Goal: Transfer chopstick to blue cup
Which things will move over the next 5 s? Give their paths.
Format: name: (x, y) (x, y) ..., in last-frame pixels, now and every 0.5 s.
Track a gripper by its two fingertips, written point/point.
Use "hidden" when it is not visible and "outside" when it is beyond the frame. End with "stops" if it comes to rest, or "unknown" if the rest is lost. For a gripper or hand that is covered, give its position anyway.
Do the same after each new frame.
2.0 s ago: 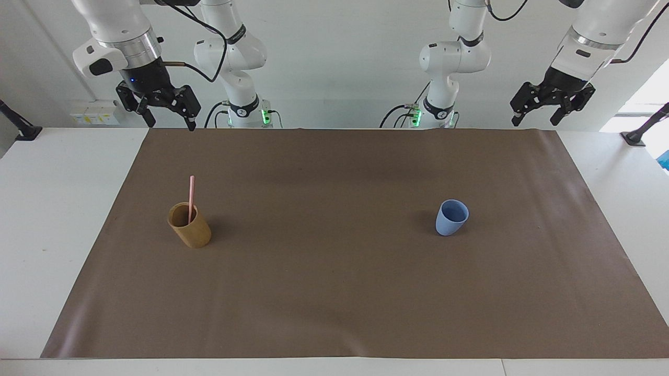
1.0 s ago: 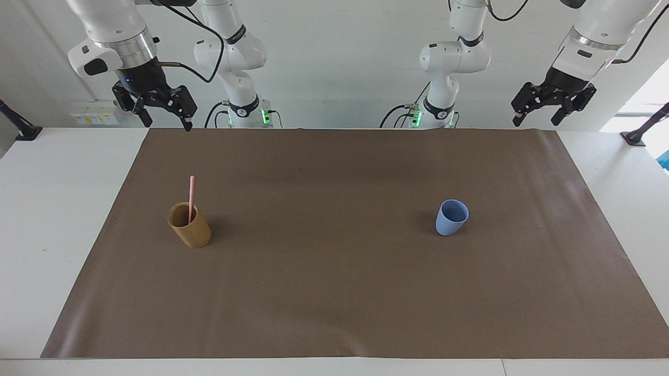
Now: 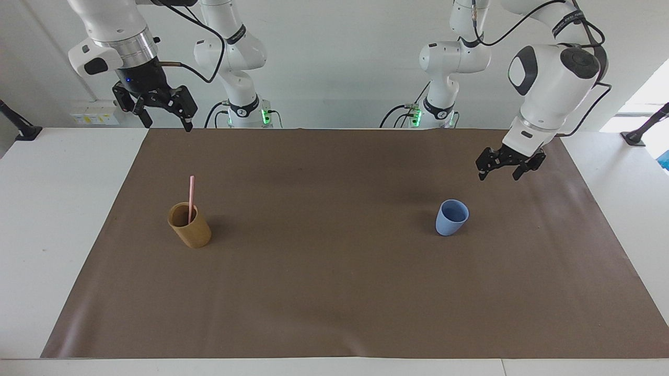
blue cup: (452, 217) (452, 217) (452, 217) (455, 219) (442, 215) (426, 212) (358, 219) (325, 221) (317, 221) stops
robot's left gripper: (485, 177)/(516, 176) (462, 208)/(491, 206) (457, 218)/(485, 216) (465, 220)/(471, 219) (468, 214)/(470, 214) (399, 202)/(401, 202) (357, 212)/(359, 212) (334, 223)/(336, 223) (324, 215)/(345, 215) (374, 188)/(404, 185) (436, 170)/(467, 169)
robot's right gripper: (150, 125)/(188, 128) (150, 125)/(188, 129) (151, 126)/(188, 129) (151, 126)/(188, 129) (151, 127)/(189, 130) (154, 139)/(191, 141) (161, 160)/(197, 160) (170, 180)/(200, 178) (179, 185)/(201, 182) (187, 185)/(190, 185) (179, 176)/(183, 176)

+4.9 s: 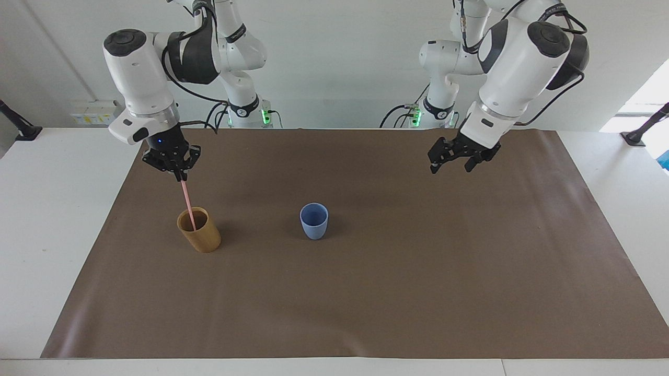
pink chopstick: (189, 208) (186, 200) (237, 179) (281, 182) (304, 183) (310, 190) (315, 197) stops
robot's left gripper: (430, 171)/(461, 169) (478, 161)/(510, 162) (514, 139)/(548, 140) stops
robot's right gripper: (181, 179)/(185, 179) (193, 152)/(196, 152) (244, 144)/(247, 144) (292, 148)/(295, 148) (305, 154)/(308, 155) (311, 173)/(315, 174) (297, 178)/(320, 181) (232, 162)/(267, 167) (220, 150)/(256, 154) (191, 145)/(228, 148) (190, 133)/(227, 136)

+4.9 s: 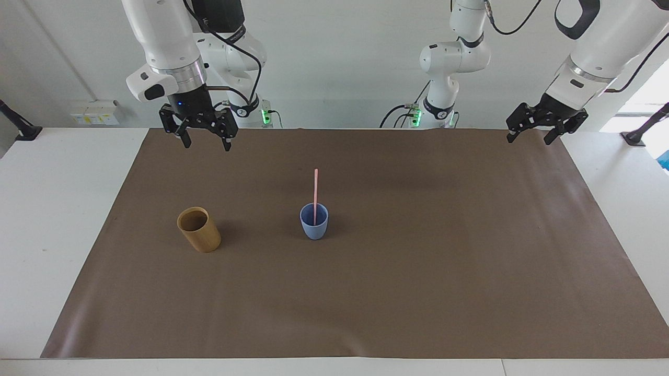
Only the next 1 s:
robot's right gripper: (190, 135)/(227, 138) (175, 125)/(212, 128) (173, 125)/(210, 128)

